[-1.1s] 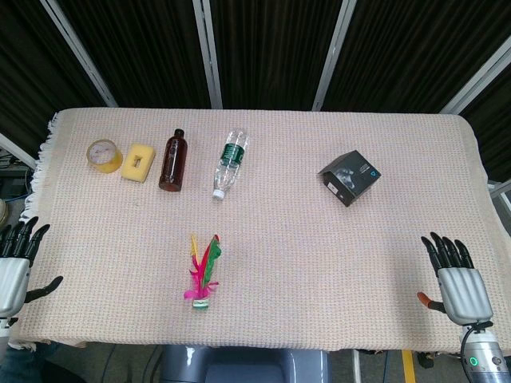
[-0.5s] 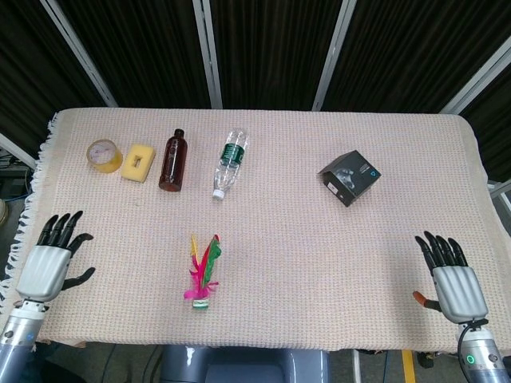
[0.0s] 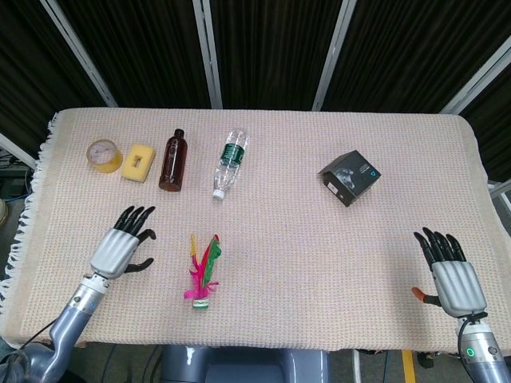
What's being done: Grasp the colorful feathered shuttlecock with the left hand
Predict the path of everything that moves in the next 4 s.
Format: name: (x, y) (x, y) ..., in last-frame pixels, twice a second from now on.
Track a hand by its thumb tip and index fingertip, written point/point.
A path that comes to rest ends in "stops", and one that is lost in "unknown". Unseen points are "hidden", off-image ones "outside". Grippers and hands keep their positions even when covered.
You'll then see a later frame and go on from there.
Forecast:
colorful feathered shuttlecock: (203, 275) (203, 275) (203, 275) (206, 276) (218, 275) (247, 290) (238, 290) stops
left hand: (152, 259)/(154, 239) (188, 261)/(192, 242) (195, 260)/(202, 243) (199, 255)/(203, 248) (210, 259)/(214, 248) (231, 299)/(234, 291) (226, 303)/(233, 294) (181, 302)/(198, 260) (131, 294)/(137, 247)
right hand: (413, 288)/(414, 232) (418, 288)/(423, 232) (425, 285)/(432, 228) (426, 283)/(434, 227) (426, 284)/(435, 227) (433, 284)/(445, 227) (430, 286)/(442, 228) (430, 286)/(440, 228) (427, 287)/(437, 230)

